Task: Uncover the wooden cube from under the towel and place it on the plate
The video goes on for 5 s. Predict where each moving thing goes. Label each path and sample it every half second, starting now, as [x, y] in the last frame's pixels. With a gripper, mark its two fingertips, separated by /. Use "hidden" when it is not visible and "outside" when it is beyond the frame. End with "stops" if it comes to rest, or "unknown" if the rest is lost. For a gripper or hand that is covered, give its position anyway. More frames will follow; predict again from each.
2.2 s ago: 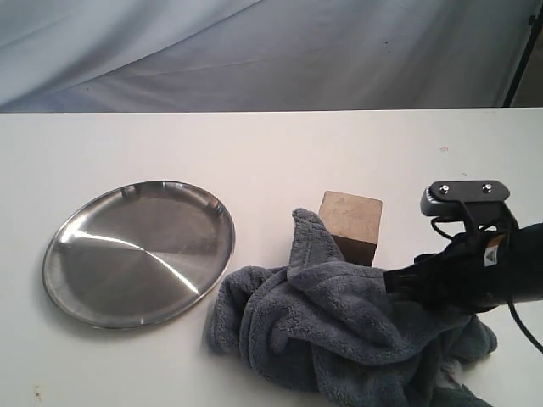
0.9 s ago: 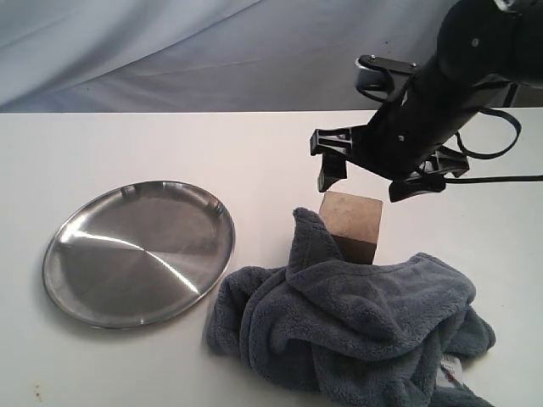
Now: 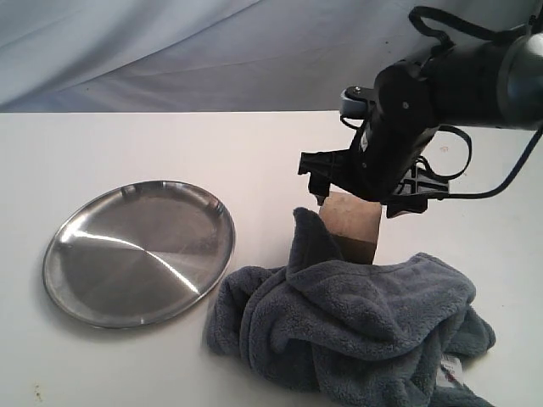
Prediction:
wooden cube: [349, 228] [349, 228] [347, 228] [305, 180] [218, 216] [184, 230] [174, 237] stops
robot's right gripper: [321, 202]/[384, 213] [313, 221]/[372, 229] [311, 211]/[371, 214] [272, 167]/[332, 166] [185, 204]/[243, 190] [151, 225]/[207, 204] [140, 238]/[196, 216] [136, 236]/[193, 211] [120, 215]/[190, 182] [219, 143]/[286, 118] outside

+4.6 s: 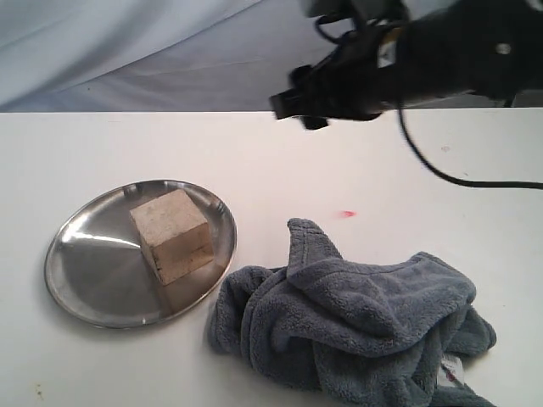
robot's right gripper: [283, 112]/[331, 97] outside outside outside outside outside outside outside stops

